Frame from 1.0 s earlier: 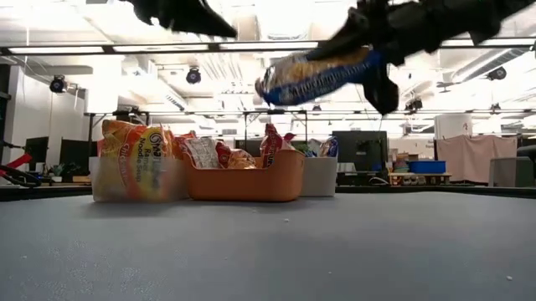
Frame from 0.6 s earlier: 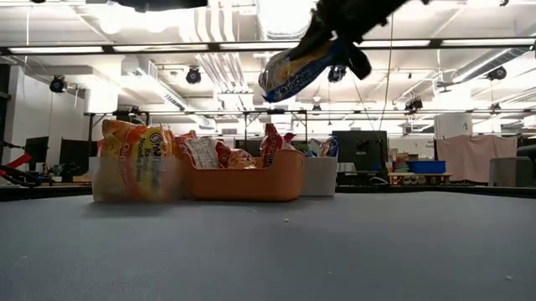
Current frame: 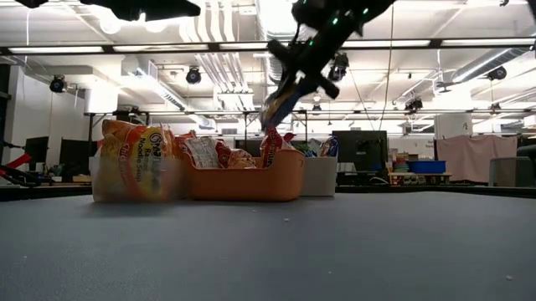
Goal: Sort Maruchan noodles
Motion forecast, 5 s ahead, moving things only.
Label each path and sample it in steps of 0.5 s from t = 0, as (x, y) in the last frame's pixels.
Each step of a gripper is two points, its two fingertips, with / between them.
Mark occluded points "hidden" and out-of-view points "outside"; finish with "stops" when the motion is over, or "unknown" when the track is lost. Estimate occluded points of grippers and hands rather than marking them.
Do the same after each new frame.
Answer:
blue Maruchan noodle packet: (286, 104) (282, 134) (280, 145) (278, 146) (276, 152) (276, 157) stops
robot's left gripper: (199, 13)/(199, 13) (199, 14)/(199, 14) (199, 13)/(199, 14) (199, 13)/(199, 14) (199, 13)/(199, 14) (199, 13)/(199, 14) (198, 15)/(198, 15) (165, 16)/(165, 16) (145, 15)/(145, 14) (143, 38)/(143, 37) (140, 56)/(141, 55)
robot's right gripper: (276, 96)/(282, 100) (271, 127)/(277, 131) (271, 137)/(281, 142) (262, 128)/(276, 136) (258, 138)/(265, 141) (258, 146)/(265, 149) (257, 134)/(269, 139) (267, 88)/(276, 94) (321, 79)/(323, 88) (381, 78)/(377, 88) (409, 61)/(401, 71)

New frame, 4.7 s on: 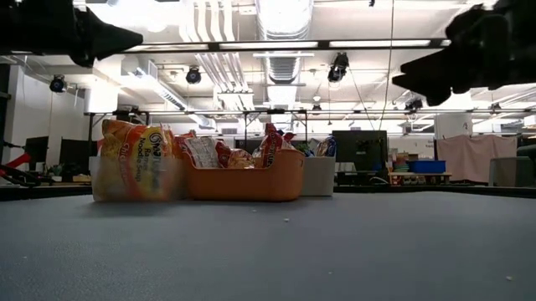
robot's left gripper: (142, 41)/(142, 40) (139, 60)/(141, 59) (141, 62)/(143, 62) (143, 66)/(145, 65) (145, 70)/(147, 70) (148, 75)/(149, 75) (150, 80)/(151, 80) (151, 86)/(153, 87) (153, 94)/(154, 95) (155, 102)/(156, 103) (156, 107)/(157, 108)
robot's right gripper: (397, 72)/(390, 82) (412, 61)/(404, 69) (412, 68)/(404, 76) stops

